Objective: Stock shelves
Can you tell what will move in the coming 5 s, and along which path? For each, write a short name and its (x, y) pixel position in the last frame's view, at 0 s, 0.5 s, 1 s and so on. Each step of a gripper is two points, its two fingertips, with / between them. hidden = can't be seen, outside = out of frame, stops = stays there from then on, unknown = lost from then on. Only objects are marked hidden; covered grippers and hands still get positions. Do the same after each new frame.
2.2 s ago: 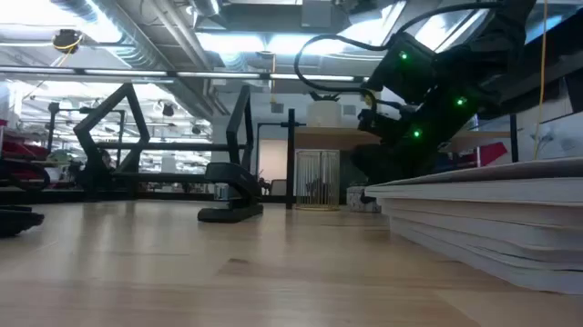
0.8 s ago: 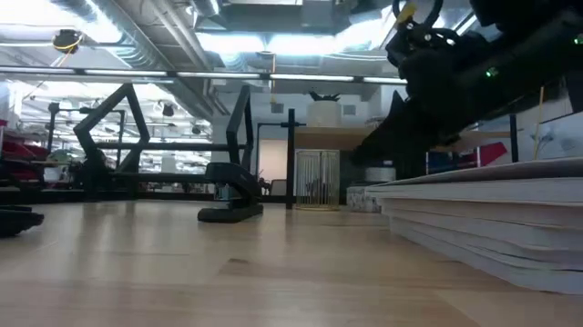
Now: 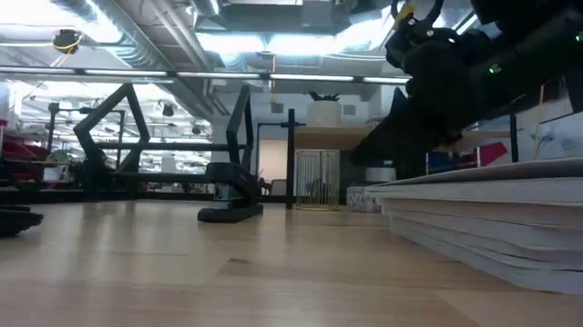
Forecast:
flat black case with pale stripe: (6, 221) (11, 216) (56, 115) hidden hidden hidden (73, 2) (58, 3) (201, 54) (384, 118) hidden
right gripper: (349, 155)/(357, 163) (342, 129)/(387, 142) outside outside outside outside outside outside outside (492, 123)/(506, 127) (482, 145)/(499, 148)

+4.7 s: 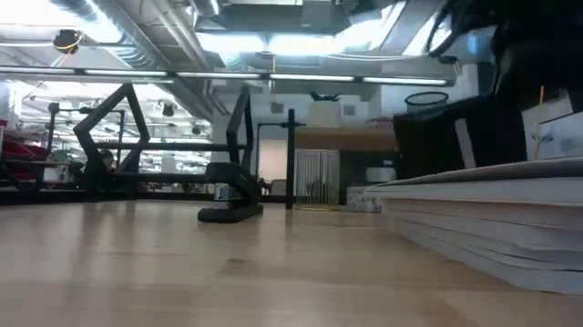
book with orange and teal cover: (501, 183) (501, 183) (501, 183) (501, 183) (501, 183) (501, 183) (512, 167) (511, 183) (510, 188) stops
right gripper: (492, 123)/(506, 127) (475, 160)/(494, 162) (454, 183)/(476, 185) (428, 187)/(448, 188) (402, 190)/(420, 192) (491, 183)/(513, 184) (540, 178)/(563, 178) (485, 192)/(506, 192) (487, 193)/(505, 193) (499, 204)/(517, 204) (479, 157)/(498, 156)

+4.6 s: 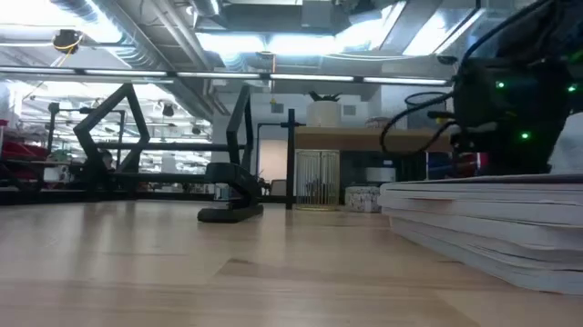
black stapler: (231, 193) (231, 193) (231, 193) (231, 193) (231, 193) (261, 195) (258, 195) (255, 195) (334, 187) (470, 173) (512, 169)
left gripper: outside outside outside (89, 22)/(102, 18) (149, 148)/(163, 145) (237, 158)/(262, 155) (185, 33)/(197, 29) outside outside outside outside
right gripper: (501, 207)/(519, 207) (474, 144)/(492, 143) (446, 82)/(465, 78) (347, 30)/(427, 64) (315, 88)/(351, 106) (363, 136)/(373, 144) (331, 149)/(337, 169) (300, 176)/(310, 188) (356, 181)/(368, 188) (469, 171)/(482, 176) (510, 170)/(524, 173)

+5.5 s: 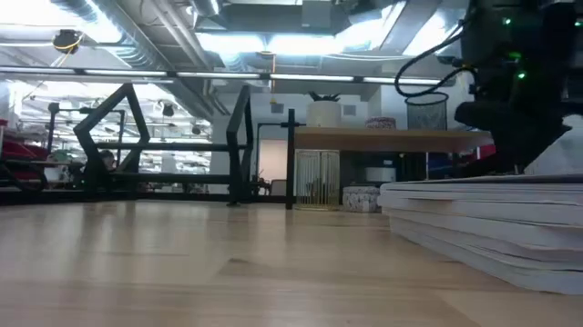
black stapler: (492, 173) (484, 178) (479, 181) (466, 182) hidden hidden hidden hidden hidden hidden hidden
book with orange and teal cover: (510, 188) (510, 188) (510, 188) (510, 188) (510, 188) (510, 188) (442, 189) (421, 186) (437, 188) (442, 189) (449, 185)
paperback book with curled cover: (501, 211) (501, 211) (501, 211) (501, 211) (501, 211) (501, 211) (465, 213) (457, 213) (462, 215) stops
white-edged paperback book: (501, 233) (501, 233) (501, 233) (501, 233) (501, 233) (501, 233) (467, 236) (460, 236) stops
left gripper: outside outside outside outside outside outside (270, 52)/(290, 35) (258, 128)/(282, 122) (268, 181)/(300, 162) (263, 214)/(297, 171) (286, 216)/(320, 146)
right gripper: (501, 174)/(517, 176) (490, 182)/(505, 182) (476, 183)/(501, 183) (458, 172)/(481, 167) (446, 103)/(458, 119) outside (510, 173)/(527, 175) (472, 162)/(488, 166) (454, 163)/(467, 166) (447, 159)/(458, 164) (440, 155)/(451, 160)

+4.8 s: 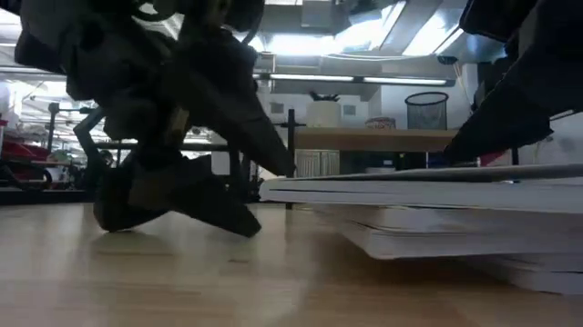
book with orange and teal cover: (442, 189) (460, 180) (473, 191) (470, 163) (456, 152) (439, 147) (364, 121) (251, 82) (228, 25) (181, 28) (147, 67)
left gripper: (256, 233)/(291, 174) (332, 191)/(363, 104) (338, 199)/(372, 114) (333, 203)/(362, 123) (332, 201)/(345, 126) (332, 198)/(328, 128) (293, 142)/(293, 93) (228, 50)/(248, 32) outside (141, 27)/(151, 20) (136, 54)/(146, 49)
right gripper: (444, 156)/(454, 162) (435, 153)/(446, 157) (467, 123)/(475, 160) (485, 129)/(508, 141) (479, 125)/(531, 133) (469, 117)/(552, 130) (443, 107)/(507, 127) (408, 96)/(417, 124) (401, 89)/(411, 118) (400, 88)/(409, 118) (392, 112)/(403, 136)

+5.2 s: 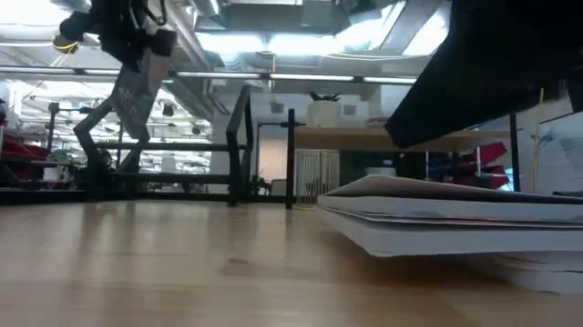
book with orange and teal cover: (141, 82) (141, 111) (139, 127) (137, 130) stops
paperback book with curled cover: (460, 204) (460, 204) (460, 204) (460, 204) (460, 204) (460, 204) (460, 204) (460, 204) (460, 204) (474, 203) (419, 200)
white-edged paperback book: (460, 237) (460, 237) (460, 237) (460, 237) (460, 237) (460, 237) (460, 237) (460, 237) (463, 234) (474, 232) (437, 241)
left gripper: (133, 73)/(142, 69) (134, 99)/(143, 95) (132, 114)/(141, 111) (127, 116)/(140, 115) (119, 106)/(143, 113) (127, 91)/(148, 98) (154, 84)/(171, 82) (180, 77)/(194, 66) (240, 94)/(254, 73) (321, 180)/(334, 164) (305, 195)/(339, 179)
right gripper: (385, 127)/(399, 147) (388, 128)/(400, 148) (390, 130)/(402, 150) (391, 130)/(402, 150) (390, 128)/(402, 149) (390, 128)/(402, 149) outside outside outside (554, 64)/(579, 173) (446, 171)/(483, 173)

